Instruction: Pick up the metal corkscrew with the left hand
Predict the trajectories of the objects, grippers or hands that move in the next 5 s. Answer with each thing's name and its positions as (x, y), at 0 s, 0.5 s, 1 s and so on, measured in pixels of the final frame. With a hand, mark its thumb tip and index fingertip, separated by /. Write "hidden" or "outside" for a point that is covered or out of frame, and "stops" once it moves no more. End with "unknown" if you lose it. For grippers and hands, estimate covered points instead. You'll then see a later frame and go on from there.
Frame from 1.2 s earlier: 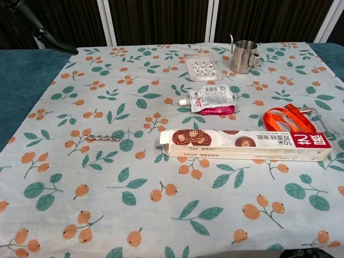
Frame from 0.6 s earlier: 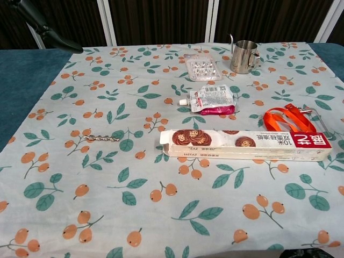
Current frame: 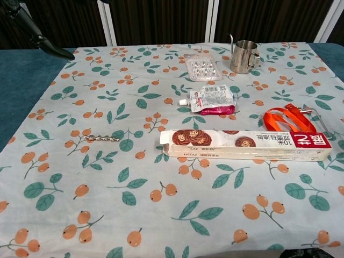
small twisted metal corkscrew: (102, 139) (102, 139) (102, 139) (102, 139) (102, 139) (102, 139) (102, 139) (102, 139) (104, 136) (103, 131) (104, 112)
left robot hand: (74, 58)/(107, 2) (36, 95)/(58, 66) (40, 118)/(52, 101) (59, 130)/(64, 118) (83, 136)/(86, 124) (97, 142)/(98, 132) (97, 142)/(95, 134) (96, 142)/(92, 135) (99, 140)/(92, 134) (99, 135)/(90, 131) (99, 118)/(90, 114)

